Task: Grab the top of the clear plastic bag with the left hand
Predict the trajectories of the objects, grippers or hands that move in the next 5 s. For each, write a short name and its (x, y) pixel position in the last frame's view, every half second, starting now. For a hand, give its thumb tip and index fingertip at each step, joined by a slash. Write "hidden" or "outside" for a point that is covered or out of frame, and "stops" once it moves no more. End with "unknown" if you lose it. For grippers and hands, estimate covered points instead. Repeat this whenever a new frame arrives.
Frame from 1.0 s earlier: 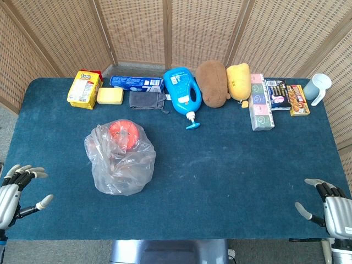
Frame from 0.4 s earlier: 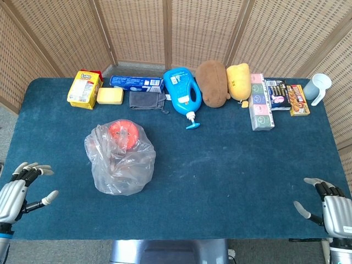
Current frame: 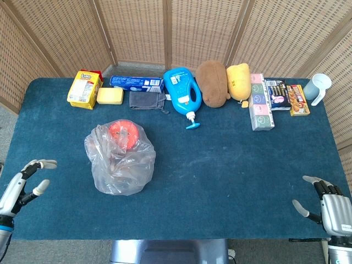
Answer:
clear plastic bag with red contents: (120, 157) (120, 157) (120, 157) (120, 157) (121, 157) (123, 157) (124, 157) (125, 156) (124, 157) (124, 154) (117, 143)
left hand: (48, 181)/(56, 166) (24, 156)/(58, 145) (25, 135)/(68, 134) (32, 131)/(76, 132) (46, 134)/(87, 137) (61, 125)/(101, 131) (80, 116)/(115, 122) (99, 112)/(127, 116) (107, 114)/(129, 121) (97, 108)/(115, 115) (96, 99)/(101, 99)
right hand: (293, 200)/(303, 177) (297, 201)/(307, 177) (299, 202)/(310, 178) (300, 204)/(312, 179) (301, 205)/(313, 180) (304, 207)/(316, 182) (307, 209)/(319, 184) (309, 210)/(321, 185) stops

